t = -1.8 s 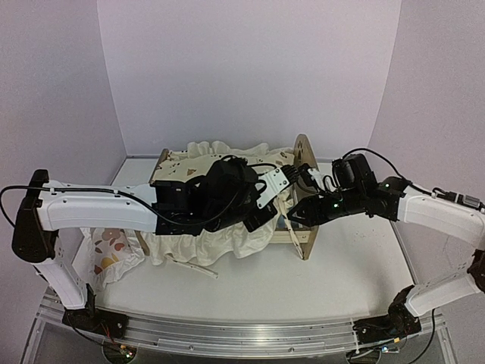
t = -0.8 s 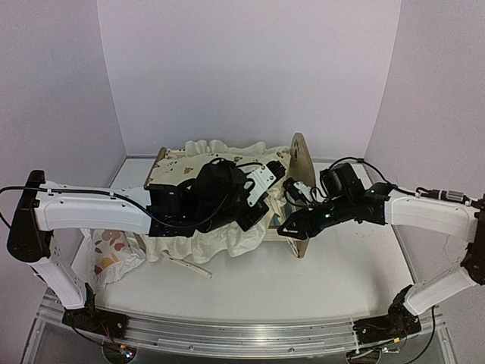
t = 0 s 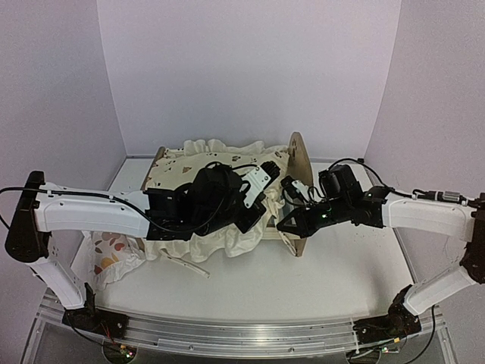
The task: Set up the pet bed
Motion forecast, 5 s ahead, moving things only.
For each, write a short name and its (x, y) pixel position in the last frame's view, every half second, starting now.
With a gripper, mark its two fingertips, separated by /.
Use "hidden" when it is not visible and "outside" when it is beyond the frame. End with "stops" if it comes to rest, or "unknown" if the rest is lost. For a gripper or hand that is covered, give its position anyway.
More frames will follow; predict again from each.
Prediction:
robot's left gripper: (262, 196)/(262, 196) (264, 191)/(264, 191) (261, 190)/(261, 190) (241, 196)/(241, 196) (242, 197)/(242, 197) (245, 196)/(245, 197) (246, 193)/(246, 193) (248, 189)/(248, 189) (247, 190)/(247, 190) (253, 194)/(253, 194) (264, 201)/(264, 201)
robot's right gripper: (279, 227)/(279, 226) (278, 206)/(278, 206) (274, 206)/(278, 204) (277, 218)/(284, 215) (263, 231)/(269, 226) (255, 232)/(259, 227) (258, 239)/(261, 236) (256, 240)/(259, 237) (262, 234)/(262, 234) (285, 182)/(286, 182) (296, 176)/(297, 176)

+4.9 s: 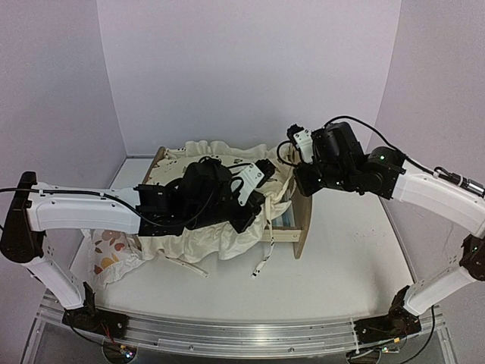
cream bear-print ruffled cushion: (214, 198) (217, 198) (219, 198) (222, 197) stops
robot's left gripper: (263, 199)/(263, 199) (267, 203)/(267, 203) (279, 205)/(279, 205) (286, 190)/(286, 190) (284, 200)/(284, 200) (282, 201)/(283, 202) (274, 200)/(285, 209) (270, 208)/(284, 222) (269, 249)/(278, 257) (276, 247)/(284, 253) (278, 245)/(285, 250)
robot's right gripper: (297, 172)/(297, 172) (298, 200)/(300, 199) (292, 207)/(307, 201) (308, 201)/(325, 196) (308, 207)/(325, 202) (299, 195)/(314, 191) (302, 197)/(318, 192) (317, 204)/(338, 200) (322, 228)/(341, 225) (326, 231)/(344, 228) (326, 234)/(343, 232)

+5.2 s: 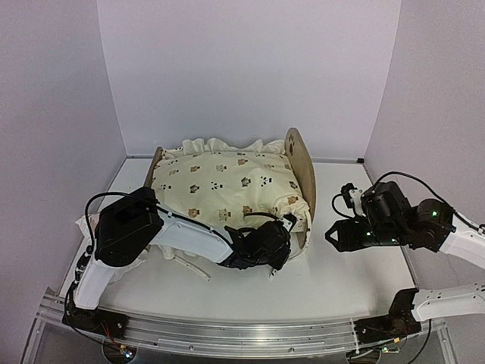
robot's left gripper: (278, 247)/(286, 252) (269, 246)/(278, 253) (272, 250)/(280, 257) (274, 254)/(280, 258) (278, 253)/(278, 254) (283, 264)/(283, 264) (285, 282)/(285, 282) (291, 287)/(291, 288) (288, 280)/(301, 290) (268, 277)/(278, 285) (268, 281)/(270, 283)
robot's right gripper: (327, 236)/(343, 233) (329, 229)/(345, 226) (331, 229)/(347, 227) (335, 237)/(351, 234) (336, 239)/(352, 236) (337, 240)/(353, 236) (334, 251)/(350, 247) (327, 257)/(344, 254) (327, 253)/(343, 250) (324, 250)/(340, 247) (322, 249)/(339, 244)

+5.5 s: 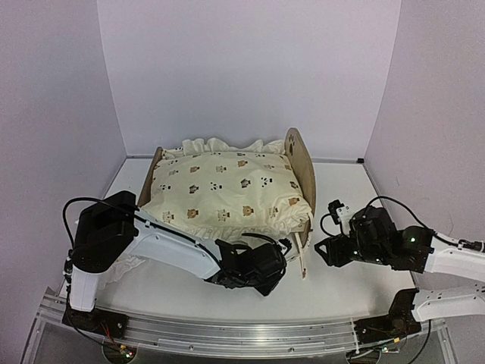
robot's left gripper: (271, 275)/(271, 275) (278, 267)/(278, 268) (279, 266)/(279, 266) (286, 254)/(286, 255) (302, 231)/(302, 231) (302, 237)/(302, 237) (305, 238)/(305, 238) (307, 237)/(307, 237) (309, 237)/(309, 237) stops
robot's right gripper: (316, 247)/(332, 241) (307, 239)/(321, 232) (309, 230)/(314, 227) (313, 223)/(313, 223) (315, 224)/(316, 224) (318, 221)/(319, 221) (336, 222)/(342, 221) (321, 242)/(333, 240) (316, 238)/(327, 236) (322, 236)/(332, 234) (326, 230)/(336, 229)

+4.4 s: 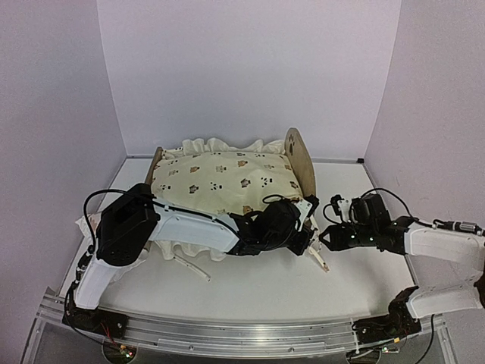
robot's left gripper: (310, 234)/(310, 234) (310, 234)/(310, 234) (310, 235)/(310, 235) (310, 235)/(310, 235) (310, 234)/(310, 234) (309, 233)/(313, 236) (284, 242)/(308, 257) (291, 251)/(313, 259) (306, 254)/(324, 259) (317, 255)/(332, 257) (317, 256)/(332, 258)
robot's right gripper: (320, 237)/(331, 236) (327, 229)/(337, 227) (320, 241)/(329, 239) (314, 235)/(322, 234) (313, 232)/(316, 232) (314, 232)/(315, 232) (321, 230)/(321, 230) (325, 228)/(325, 228) stops

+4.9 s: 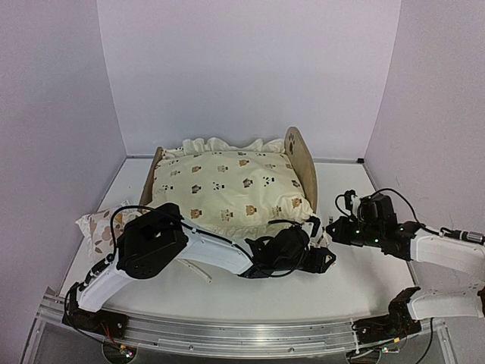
robot's left gripper: (316, 256)/(333, 258) (320, 257)/(333, 257) (325, 257)/(332, 256) (322, 259)/(333, 258) (318, 263)/(322, 263) (314, 266)/(314, 266) (300, 271)/(300, 271) (288, 270)/(288, 270) (287, 266)/(287, 266) (289, 266)/(289, 266) (275, 262)/(296, 272)
robot's right gripper: (328, 229)/(328, 229) (329, 229)/(329, 229) (330, 229)/(330, 229) (327, 232)/(327, 232) (326, 236)/(326, 236) (327, 235)/(327, 235) (332, 215)/(332, 215) (322, 183)/(322, 183) (304, 166)/(304, 166) (297, 158)/(297, 158) (300, 133)/(314, 134)

